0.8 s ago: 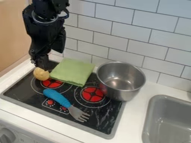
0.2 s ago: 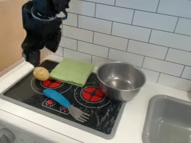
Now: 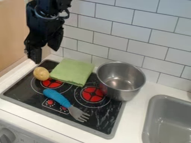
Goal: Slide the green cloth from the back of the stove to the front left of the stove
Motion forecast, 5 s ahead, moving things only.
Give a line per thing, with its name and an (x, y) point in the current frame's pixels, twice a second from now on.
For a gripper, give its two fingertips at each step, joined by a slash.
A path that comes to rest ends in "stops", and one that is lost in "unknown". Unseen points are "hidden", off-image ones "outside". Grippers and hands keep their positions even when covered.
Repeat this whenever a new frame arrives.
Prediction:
green cloth: (73, 72) (73, 72) (73, 72) (73, 72) (73, 72) (72, 72) (70, 74) (68, 76) (63, 82) (56, 90) (55, 92)
yellow potato: (41, 74) (41, 74) (41, 74) (41, 74) (41, 74) (40, 75) (38, 76) (36, 77) (33, 78) (32, 76) (27, 79)
fork with blue handle: (66, 104) (66, 104) (66, 104) (66, 104) (66, 104) (66, 104) (66, 104) (66, 105) (65, 106) (61, 111) (60, 113)
black robot gripper: (37, 63)/(55, 50) (48, 56)/(63, 45) (55, 60)/(69, 50) (57, 66)/(71, 57) (59, 73)/(72, 64) (59, 77)/(72, 67) (58, 78)/(71, 69) (55, 81)/(69, 71) (50, 88)/(64, 77) (42, 96)/(58, 85) (39, 99)/(56, 88)

